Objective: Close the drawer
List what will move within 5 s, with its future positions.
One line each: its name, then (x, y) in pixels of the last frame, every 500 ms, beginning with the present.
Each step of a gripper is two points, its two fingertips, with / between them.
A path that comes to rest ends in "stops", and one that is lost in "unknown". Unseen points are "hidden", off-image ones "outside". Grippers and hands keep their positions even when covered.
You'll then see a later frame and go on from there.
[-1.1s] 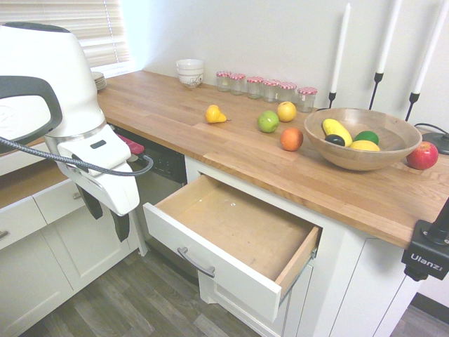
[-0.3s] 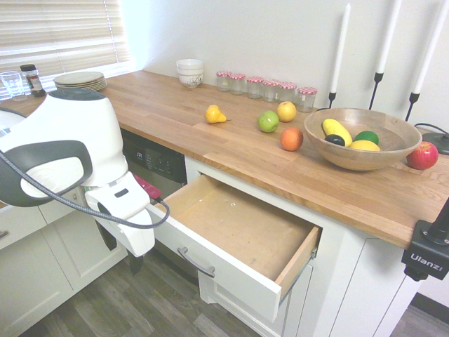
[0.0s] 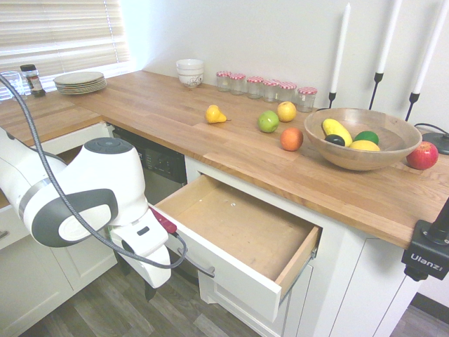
white wooden drawer: (232, 241) (232, 241) (232, 241) (232, 241) (232, 241) (232, 241) (234, 239) (237, 236) (241, 233) (245, 228) (250, 222)
gripper: (152, 298)/(131, 277) (171, 311)/(150, 291) (191, 309)/(168, 292) (195, 304)/(172, 288) (194, 299)/(176, 286) (191, 295)/(181, 288) (188, 289)/(187, 289) (194, 280)/(194, 280) (205, 271)/(205, 271) (220, 257)/(220, 257) (232, 244)/(232, 244)

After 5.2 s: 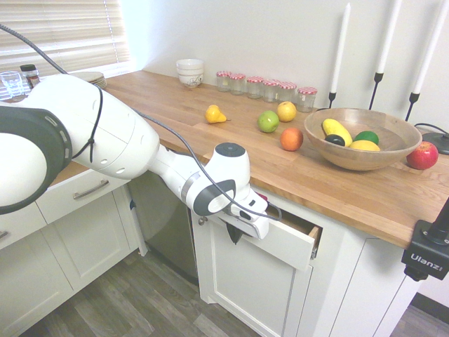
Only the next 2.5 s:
gripper: (236, 240)/(236, 240) (240, 235)/(240, 235) (240, 236)/(240, 236) (228, 241)/(228, 241) (202, 252)/(202, 252) (162, 285)/(162, 285)

